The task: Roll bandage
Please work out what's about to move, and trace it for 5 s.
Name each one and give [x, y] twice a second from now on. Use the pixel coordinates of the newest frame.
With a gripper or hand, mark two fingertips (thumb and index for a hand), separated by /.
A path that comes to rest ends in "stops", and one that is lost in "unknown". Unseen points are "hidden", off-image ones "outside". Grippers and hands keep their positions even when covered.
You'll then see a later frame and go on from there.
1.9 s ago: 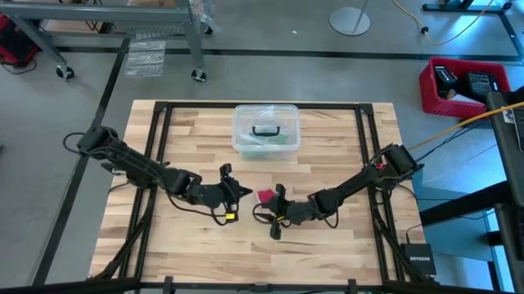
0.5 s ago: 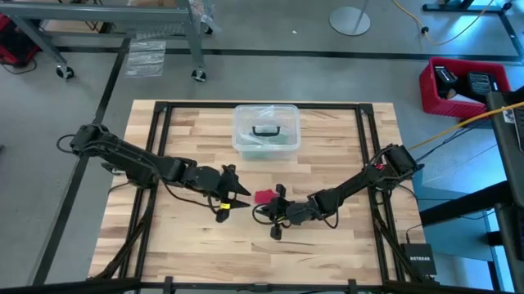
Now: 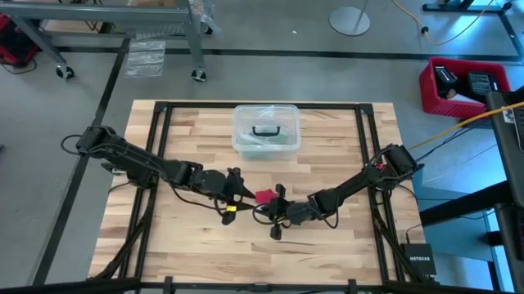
robot's right gripper: [256, 210]/[256, 210] [256, 210]/[256, 210] [259, 216]/[260, 212] [261, 212]/[263, 202] [258, 205]/[259, 200] [258, 203]/[258, 203] [258, 205]/[258, 202] [259, 204]/[259, 203] [261, 206]/[262, 204] [266, 215]/[266, 214] [264, 217]/[264, 215]

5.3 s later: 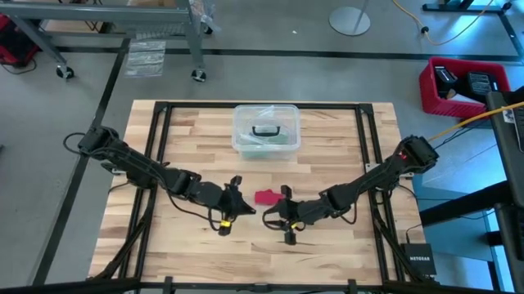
clear plastic bag: [260, 220] [259, 222] [259, 222] [259, 222] [259, 221] [257, 221] [255, 221] [255, 222] [255, 225] [251, 228] [249, 230]
robot's left gripper: [255, 214]/[255, 214] [255, 217]/[255, 217] [255, 217]/[255, 217] [255, 217]/[255, 217] [259, 213]/[259, 213] [249, 206]/[248, 213] [249, 209]/[248, 218] [252, 218]/[252, 226] [255, 219]/[255, 223] [260, 223]/[259, 231] [264, 228]/[263, 238]
robot's right gripper: [264, 222]/[264, 213] [260, 225]/[260, 215] [259, 221]/[260, 211] [259, 218]/[259, 208] [259, 217]/[260, 209] [260, 209]/[260, 209] [260, 213]/[260, 211] [261, 217]/[260, 206] [288, 230]/[286, 218] [279, 227]/[280, 218] [274, 230]/[275, 220]

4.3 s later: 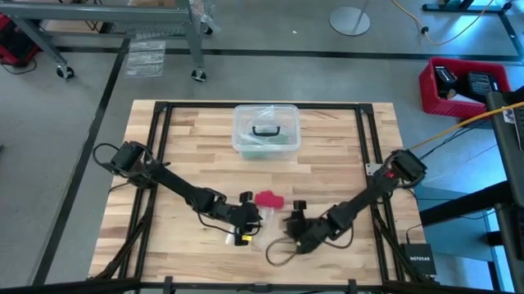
clear plastic bag: [252, 227] [250, 229] [248, 231] [247, 228] [248, 219] [249, 210] [249, 205] [247, 205] [247, 205] [250, 205] [256, 208]
robot's left gripper: [262, 220]/[261, 226] [262, 228]/[261, 238] [264, 232]/[263, 233] [259, 230]/[259, 230] [266, 225]/[266, 225] [270, 213]/[270, 213] [257, 200]/[257, 200] stops
robot's right gripper: [284, 231]/[284, 220] [274, 230]/[275, 221] [274, 230]/[275, 220] [278, 235]/[278, 225] [272, 233]/[272, 222] [279, 221]/[279, 210] [269, 212]/[269, 200] [261, 205]/[262, 193] [257, 202]/[258, 193] [260, 196]/[260, 196] [266, 201]/[266, 201]

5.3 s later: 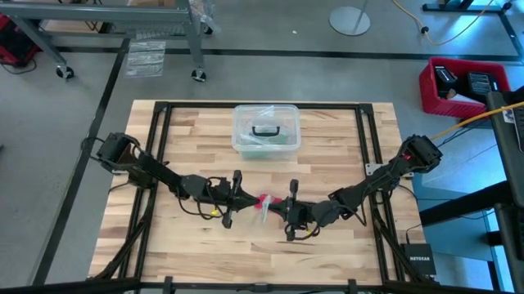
clear plastic bag: [261, 211] [256, 225] [259, 225] [258, 225] [265, 220] [269, 221] [267, 224] [262, 229] [268, 230] [272, 234] [273, 235]
robot's left gripper: [260, 203]/[260, 204] [254, 204]/[253, 212] [251, 209]/[250, 215] [256, 209]/[255, 215] [264, 206]/[264, 211] [263, 210]/[263, 210] [258, 215]/[258, 215] [248, 220]/[248, 220] [248, 208]/[248, 208] [261, 206]/[261, 206] [260, 209]/[259, 213]
robot's right gripper: [266, 206]/[266, 206] [262, 209]/[262, 209] [262, 211]/[262, 211] [261, 210]/[261, 210] [262, 211]/[262, 211] [262, 212]/[262, 212] [263, 214]/[263, 214] [264, 215]/[264, 215] [266, 219]/[266, 219] stops

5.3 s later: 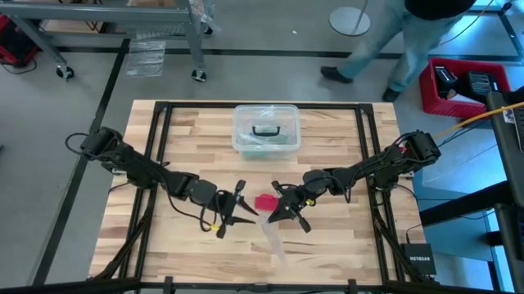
clear plastic bag: [273, 235] [273, 235] [273, 234] [273, 228] [273, 223] [272, 217] [269, 217] [262, 221] [258, 220] [256, 217] [254, 215]
human hand: outside outside [301, 45]/[305, 51] [196, 56]/[201, 64] [139, 88]/[144, 94] outside outside outside outside outside outside
robot's left gripper: [258, 216]/[256, 222] [259, 214]/[257, 220] [260, 212]/[258, 218] [259, 219]/[256, 225] [261, 222]/[258, 228] [264, 216]/[262, 222] [250, 234]/[250, 234] [253, 225]/[253, 225] [251, 227]/[251, 227] [249, 202]/[249, 202] [248, 201]/[248, 201]
robot's right gripper: [268, 222]/[268, 222] [267, 221]/[267, 221] [267, 221]/[267, 221] [266, 220]/[266, 220] [264, 216]/[264, 216] [262, 211]/[262, 211] [261, 201]/[261, 201] [261, 202]/[261, 200] [258, 201]/[258, 197] [255, 198]/[253, 184] [249, 200]/[249, 188]

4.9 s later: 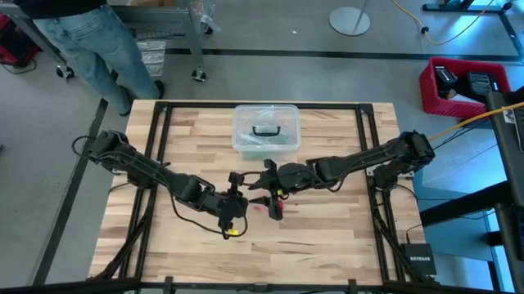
clear plastic bag: [254, 215] [253, 214] [252, 212] [251, 212] [251, 212] [251, 212] [251, 212] [251, 212] [251, 211] [250, 209] [245, 204]
robot's left gripper: [249, 201]/[249, 201] [249, 201]/[249, 201] [247, 204]/[247, 204] [249, 203]/[249, 203] [248, 207]/[248, 207] [248, 207]/[248, 207] [248, 208]/[248, 208] [248, 208]/[248, 208] [248, 209]/[248, 209] [249, 216]/[249, 216] [238, 215]/[238, 216]
robot's right gripper: [249, 200]/[249, 189] [248, 207]/[248, 195] [267, 211]/[266, 200] [253, 207]/[253, 195] [255, 210]/[256, 199] [249, 208]/[251, 197] [249, 209]/[250, 199] [249, 206]/[250, 196] [248, 211]/[249, 205] [251, 192]/[251, 191] [255, 183]/[255, 183]

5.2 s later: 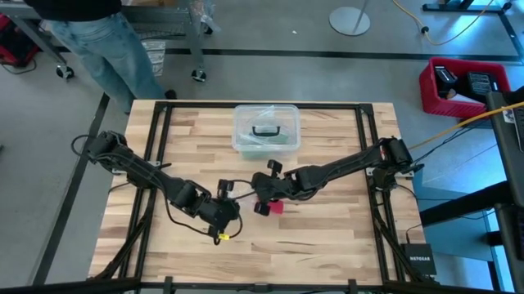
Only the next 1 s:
robot's right gripper: [255, 183]/[255, 183] [245, 191]/[245, 191] [244, 198]/[245, 195]

